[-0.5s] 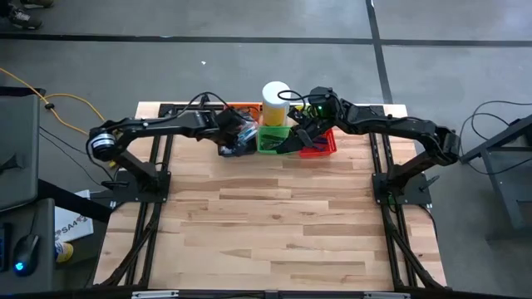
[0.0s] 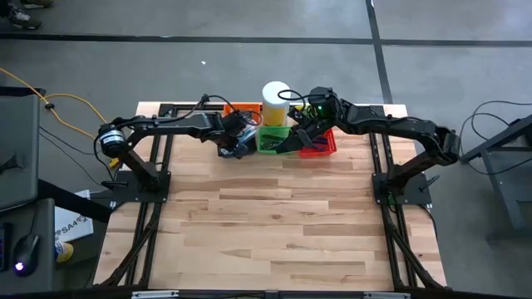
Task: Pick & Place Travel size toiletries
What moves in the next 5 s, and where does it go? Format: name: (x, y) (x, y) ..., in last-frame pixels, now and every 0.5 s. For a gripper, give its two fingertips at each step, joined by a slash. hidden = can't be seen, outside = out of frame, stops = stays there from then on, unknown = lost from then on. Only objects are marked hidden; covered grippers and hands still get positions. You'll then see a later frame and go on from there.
robot's left gripper: (234, 143)/(235, 143) (231, 141)/(236, 145) (231, 135)/(236, 139) (226, 129)/(230, 134) (223, 135)/(226, 143) (207, 153)/(208, 160) (198, 153)/(198, 160) (198, 150)/(199, 156) stops
robot's right gripper: (277, 151)/(277, 150) (277, 151)/(277, 149) (277, 151)/(277, 149) (278, 143)/(279, 139) (295, 135)/(300, 127) (302, 150)/(306, 143) (317, 152)/(320, 149) (325, 157)/(327, 155) (334, 153)/(337, 151) stops

